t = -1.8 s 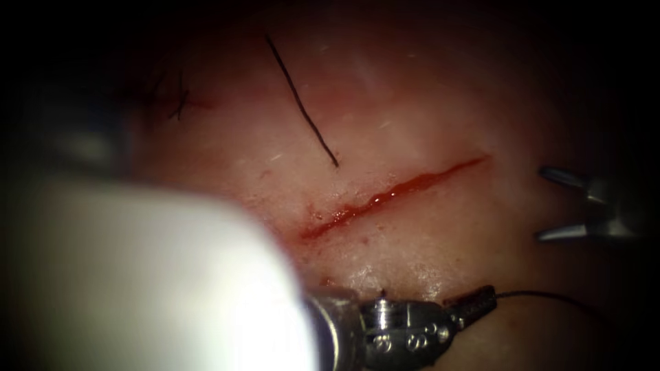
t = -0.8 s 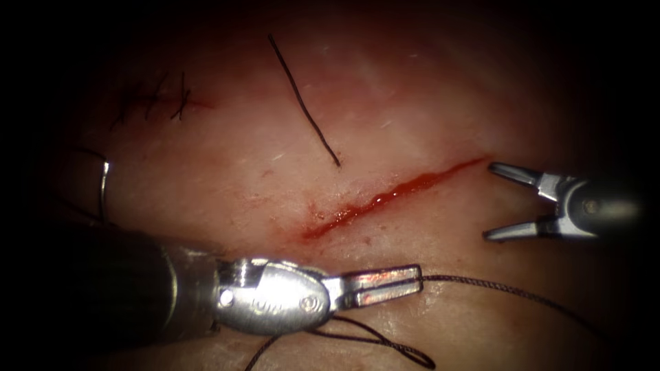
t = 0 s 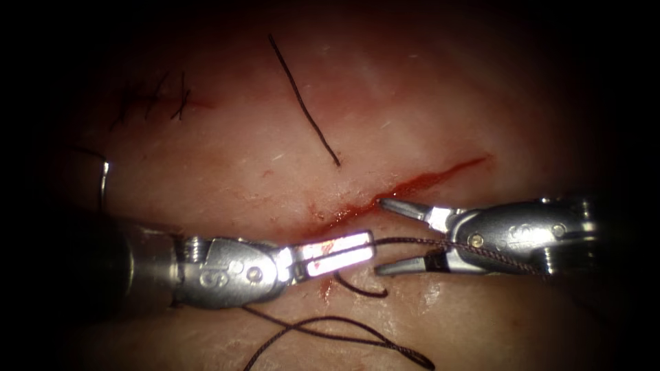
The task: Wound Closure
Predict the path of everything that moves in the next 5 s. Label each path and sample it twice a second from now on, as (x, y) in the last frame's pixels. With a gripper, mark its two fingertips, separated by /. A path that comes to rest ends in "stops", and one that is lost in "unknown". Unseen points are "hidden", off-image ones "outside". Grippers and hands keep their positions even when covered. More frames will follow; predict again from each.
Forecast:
black suture thread: (361, 282) (361, 282) (361, 282) (358, 293) (356, 301) (356, 301) (356, 301) (356, 301) (356, 301) (356, 301) (364, 300)
left gripper: (370, 237)/(373, 254) (375, 240)/(376, 254) (376, 228)/(373, 278) (375, 204)/(378, 326) (391, 187)/(429, 361) (441, 267)/(443, 370) (497, 279)/(495, 370) (503, 294)/(502, 370) (509, 309)/(509, 370) (529, 331)/(525, 370) (528, 337)/(526, 357)
right gripper: (379, 202)/(375, 271) (318, 260)/(317, 286) (299, 274)/(299, 282) (306, 267)/(306, 276) (308, 265)/(308, 273) (339, 187)/(335, 246) (397, 154)/(389, 214) (399, 155)/(391, 216) stops

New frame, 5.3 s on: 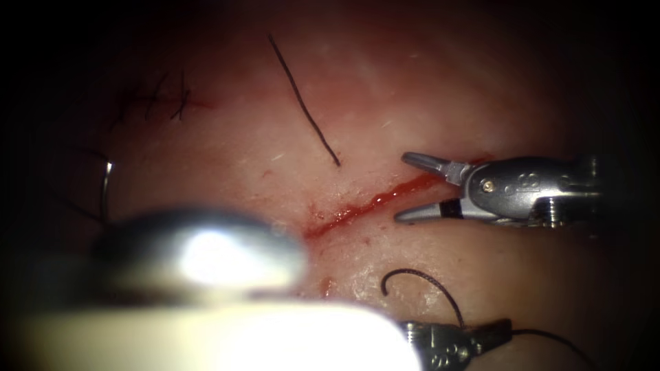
black suture thread: (376, 299) (372, 299) (367, 299) (362, 292) (360, 280) (355, 268) (353, 268) (353, 260) (356, 263) (359, 266) (357, 274)
left gripper: (507, 324)/(510, 337) (476, 313)/(477, 327) (445, 302)/(444, 317) (416, 273)/(413, 290) (393, 233)/(389, 247) (368, 214)/(364, 227) (353, 211)/(350, 224) (337, 190)/(337, 204) (337, 204)/(339, 217) (337, 218)/(340, 231) (343, 245)/(344, 258)
right gripper: (403, 157)/(395, 216) (360, 192)/(356, 228) (317, 227)/(316, 240) (308, 259)/(308, 267) (309, 297)/(311, 306) (319, 292)/(325, 312) (305, 257)/(321, 318) (326, 215)/(334, 277) (340, 204)/(345, 262) (354, 192)/(356, 246) (362, 185)/(360, 237)

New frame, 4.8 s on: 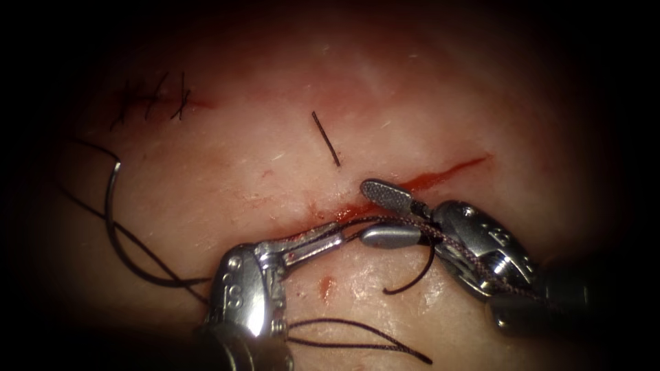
black suture thread: (361, 268) (351, 282) (345, 291) (345, 291) (345, 291) (345, 289) (340, 299) (340, 299) (340, 297) (345, 300) (343, 295)
left gripper: (337, 227)/(341, 239) (351, 272)/(349, 286) (358, 296)/(352, 311) (352, 288)/(347, 304) (346, 280)/(342, 296) (348, 273)/(344, 289) (336, 299)/(332, 313) (348, 302)/(343, 316) (366, 299)/(362, 313) (393, 311)/(389, 329) (392, 313)/(383, 350)
right gripper: (363, 185)/(362, 237) (361, 185)/(358, 236) (359, 195)/(356, 239) (358, 220)/(356, 248) (356, 245)/(357, 258) (336, 292)/(337, 301) (345, 273)/(349, 282) (344, 267)/(348, 276) (333, 243)/(335, 255) (309, 222)/(317, 277) (322, 211)/(319, 266)

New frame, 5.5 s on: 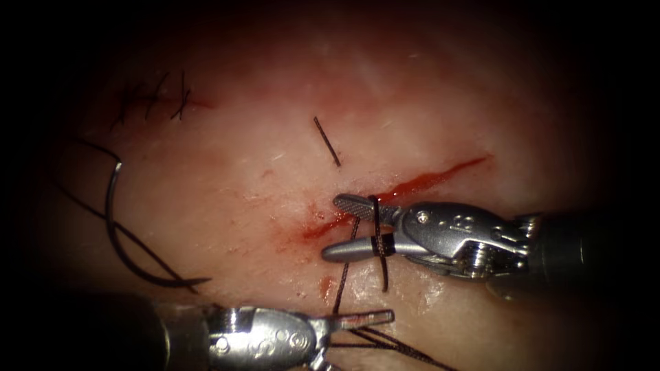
black suture thread: (340, 291) (339, 292) (338, 293) (338, 293) (338, 293) (343, 294) (349, 295) (361, 278) (356, 253) (345, 231) (340, 235)
left gripper: (392, 314)/(376, 370) (410, 332)/(398, 370) (441, 328)/(431, 370) (457, 330)/(449, 370) (471, 338)/(466, 370) (485, 345)/(483, 369) (499, 351)/(500, 367) (475, 277)/(476, 295) (470, 188)/(470, 207) (426, 110)/(427, 127) (412, 121)/(412, 136)
right gripper: (335, 200)/(322, 255) (334, 197)/(321, 251) (332, 197)/(319, 250) (332, 197)/(319, 249) (332, 197)/(319, 249) (333, 195)/(320, 247) (334, 194)/(322, 243) (332, 200)/(319, 248) (328, 211)/(313, 258) (318, 229)/(308, 277) (309, 241)/(303, 291)

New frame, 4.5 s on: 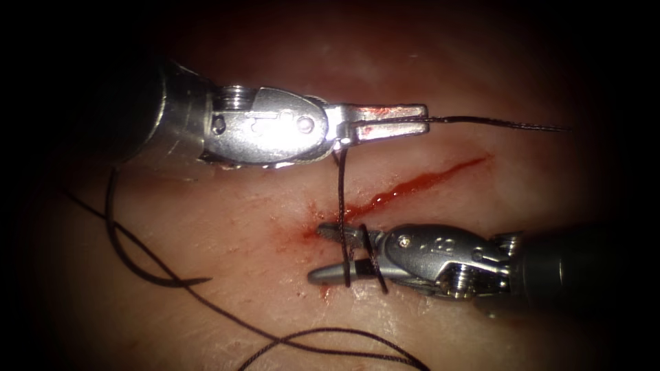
black suture thread: (345, 231) (340, 235) (340, 240) (342, 244) (344, 248) (345, 244) (345, 241) (349, 239) (348, 242) (341, 240) (332, 238)
left gripper: (426, 110)/(427, 127) (412, 121)/(412, 136) (398, 139)/(398, 153) (384, 162)/(384, 175) (371, 185)/(370, 198) (360, 191)/(358, 205) (350, 179)/(349, 193) (341, 186)/(341, 200) (335, 198)/(336, 212) (332, 175)/(334, 190) (359, 145)/(361, 161)
right gripper: (318, 229)/(308, 277) (309, 241)/(303, 291) (308, 238)/(304, 288) (312, 225)/(309, 274) (317, 212)/(315, 259) (322, 202)/(315, 255) (324, 198)/(314, 256) (321, 200)/(312, 259) (327, 196)/(317, 253) (330, 195)/(319, 252) (307, 218)/(297, 274)

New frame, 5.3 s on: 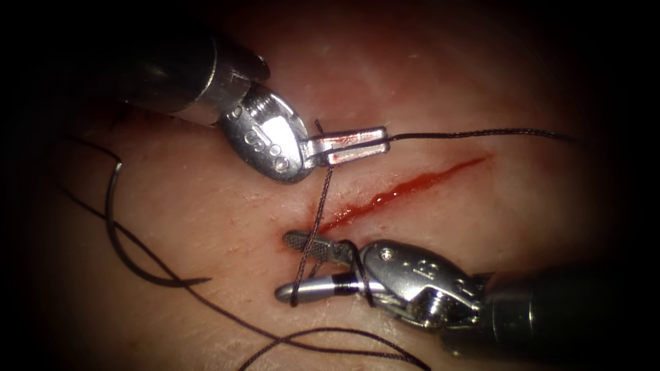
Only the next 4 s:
black suture thread: (325, 239) (333, 238) (342, 237) (349, 242) (351, 248) (350, 252) (348, 254) (346, 255) (340, 249)
left gripper: (386, 132)/(388, 147) (372, 143)/(374, 158) (357, 154)/(359, 169) (342, 183)/(344, 197) (331, 211)/(333, 225) (334, 227)/(336, 241) (343, 238)/(344, 252) (351, 249)/(351, 263) (360, 240)/(360, 254)
right gripper: (285, 238)/(275, 294) (300, 217)/(291, 275) (315, 197)/(306, 256) (330, 188)/(322, 245) (337, 189)/(327, 245) (343, 181)/(330, 235) (348, 168)/(328, 218) (354, 155)/(327, 200) (340, 144)/(307, 186)

